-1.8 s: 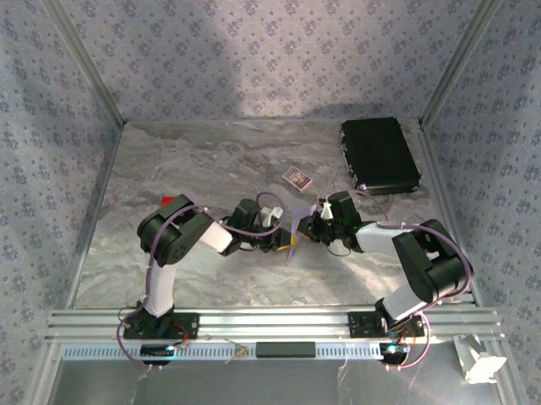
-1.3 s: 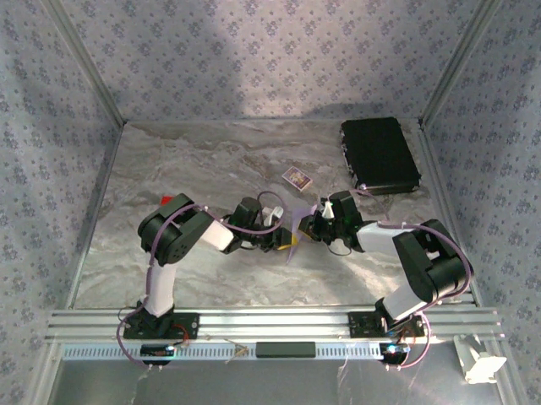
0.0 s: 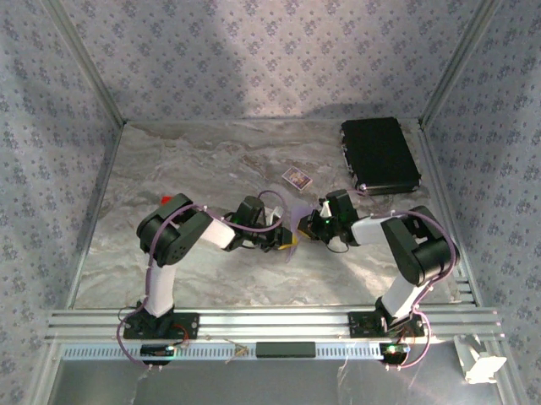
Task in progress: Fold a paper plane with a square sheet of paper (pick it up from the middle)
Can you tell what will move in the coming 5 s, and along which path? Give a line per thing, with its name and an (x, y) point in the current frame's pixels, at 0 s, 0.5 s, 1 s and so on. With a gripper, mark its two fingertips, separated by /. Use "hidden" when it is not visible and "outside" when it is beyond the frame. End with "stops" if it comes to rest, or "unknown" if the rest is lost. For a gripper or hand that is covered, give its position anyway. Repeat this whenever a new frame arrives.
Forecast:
robot's left gripper: (295, 243)/(295, 243) (293, 244)/(295, 243) (292, 245)/(292, 245) (290, 244)/(290, 244) (289, 244)/(291, 243) (288, 246)/(289, 246) (284, 247)/(287, 247) (285, 248)/(287, 247) (285, 249)/(285, 249) stops

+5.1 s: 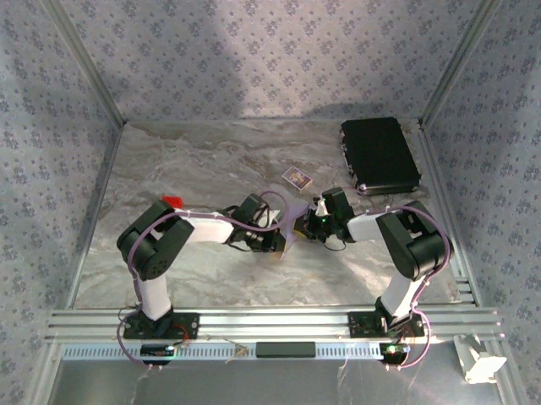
robot's left gripper: (283, 251)/(284, 251) (281, 252)/(284, 252) (281, 253)/(284, 253) (281, 254)/(283, 254) (281, 254)/(282, 254) (274, 257)/(275, 258) (268, 253)/(270, 253) (291, 249)/(291, 249) (284, 248)/(284, 248) stops

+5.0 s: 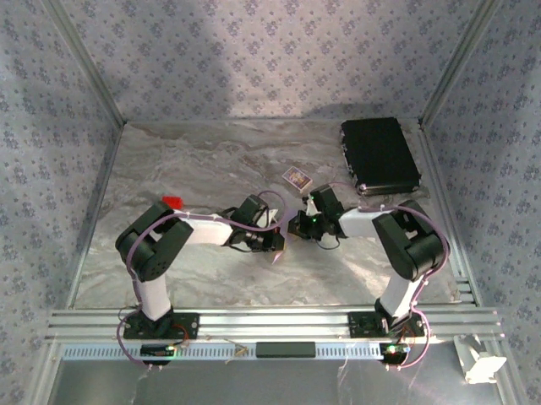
robot's left gripper: (284, 248)/(284, 248) (283, 249)/(283, 249) (284, 249)/(284, 249) (284, 249)/(284, 249) (283, 249)/(283, 249) (283, 249)/(283, 249) (281, 249)/(281, 249) (285, 257)/(285, 257) (280, 258)/(280, 258) (273, 261)/(273, 261) (269, 259)/(269, 259)
robot's right gripper: (288, 230)/(289, 231) (301, 218)/(302, 218) (312, 204)/(314, 205) (288, 224)/(289, 225) (288, 238)/(288, 238) stops

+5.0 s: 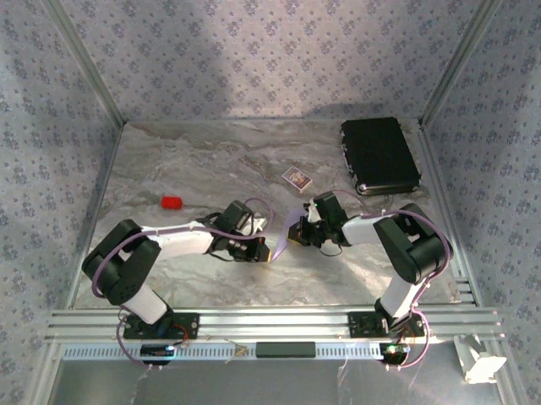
robot's left gripper: (269, 259)/(269, 259) (284, 245)/(284, 245) (282, 249)/(282, 249) (283, 249)/(283, 249) (285, 251)/(285, 251) (277, 243)/(279, 243) (269, 244)/(274, 244) (276, 245)/(282, 244) (277, 246)/(283, 246) (281, 247)/(286, 246) (284, 249)/(289, 249)
robot's right gripper: (288, 237)/(288, 237) (288, 237)/(288, 237) (293, 230)/(294, 231) (307, 219)/(308, 220) (314, 207)/(316, 208) (310, 232)/(313, 234) (307, 232)/(310, 234) (301, 240)/(304, 242) (295, 246)/(298, 247) (295, 249)/(297, 251) (295, 251)/(296, 252)

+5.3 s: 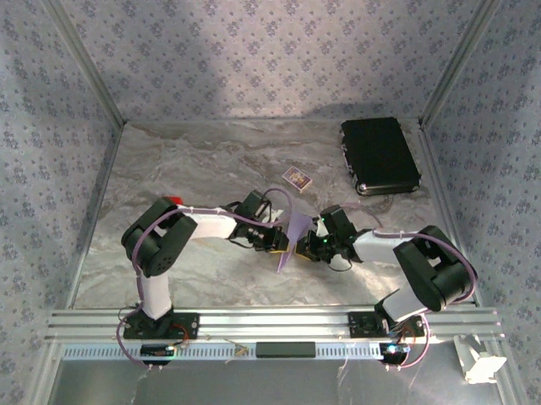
purple paper plane: (295, 235) (275, 229) (262, 228) (260, 231) stops
robot's left gripper: (286, 250)/(288, 250) (271, 235)/(271, 235) (255, 238)/(255, 238) (254, 240)/(254, 240) (252, 241)/(255, 242) (252, 243)/(256, 243) (252, 243)/(257, 243) (252, 243)/(259, 243) (251, 242)/(260, 243) (245, 226)/(259, 226) (177, 209)/(197, 205)
robot's right gripper: (295, 252)/(297, 252) (302, 247)/(304, 248) (302, 243)/(304, 244) (301, 244)/(304, 245) (300, 246)/(303, 247) (300, 246)/(303, 247) (302, 246)/(304, 248) (305, 241)/(308, 243) (311, 233)/(315, 235) (330, 217)/(342, 222) (353, 202)/(378, 203)

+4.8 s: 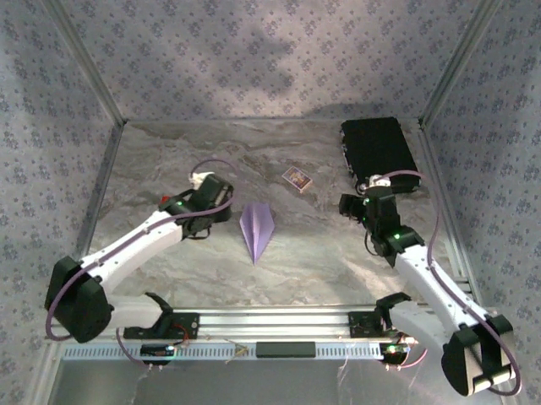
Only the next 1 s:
robot's left gripper: (203, 209)/(223, 206) (152, 206)/(176, 201) (149, 195)/(179, 191)
robot's right gripper: (347, 197)/(371, 201) (353, 201)/(377, 199) (359, 197)/(388, 197)

